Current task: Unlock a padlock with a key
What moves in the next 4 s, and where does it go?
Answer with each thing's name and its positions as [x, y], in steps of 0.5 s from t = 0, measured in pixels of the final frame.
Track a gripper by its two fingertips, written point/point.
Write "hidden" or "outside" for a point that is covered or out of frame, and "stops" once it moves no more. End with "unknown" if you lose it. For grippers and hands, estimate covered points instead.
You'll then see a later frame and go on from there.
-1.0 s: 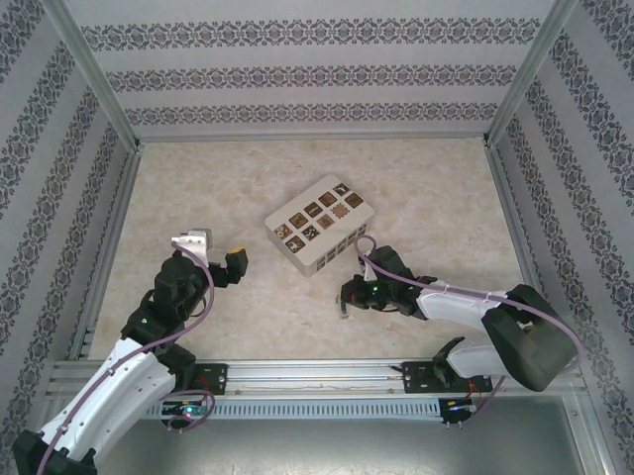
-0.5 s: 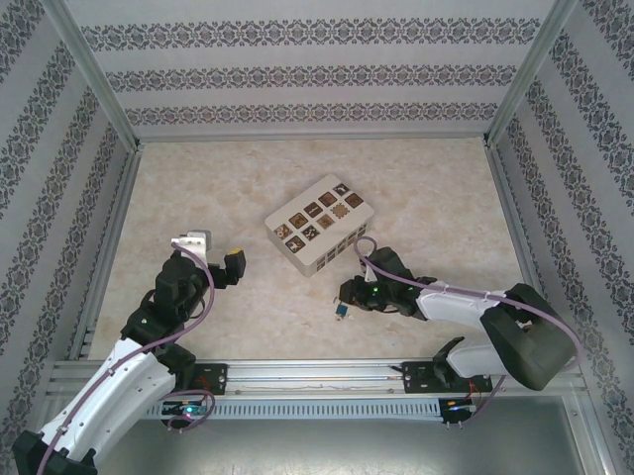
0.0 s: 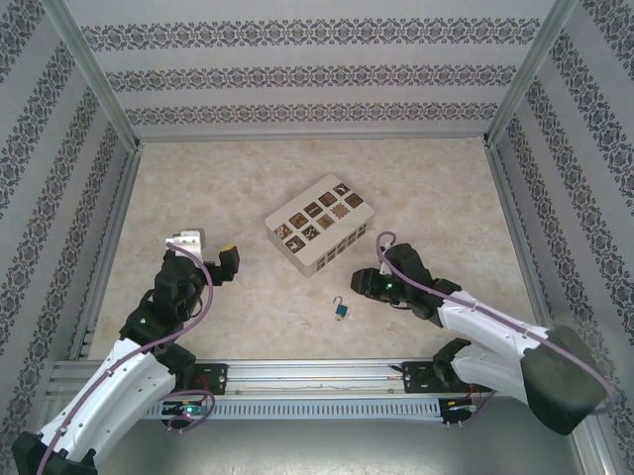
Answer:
robot's left gripper: [193, 244]/[231, 245] [177, 239]/[217, 235] [173, 234]/[213, 230] [171, 242]/[209, 236] [161, 242]/[199, 234] [160, 246]/[196, 236] [171, 236]/[205, 228] [181, 233]/[214, 228] [186, 215]/[219, 213]
robot's right gripper: [352, 281]/[361, 283] [385, 247]/[400, 251] [405, 236]/[425, 238] [412, 233]/[445, 235] [415, 224]/[450, 225] [409, 220]/[442, 220] [409, 214]/[443, 213] stops

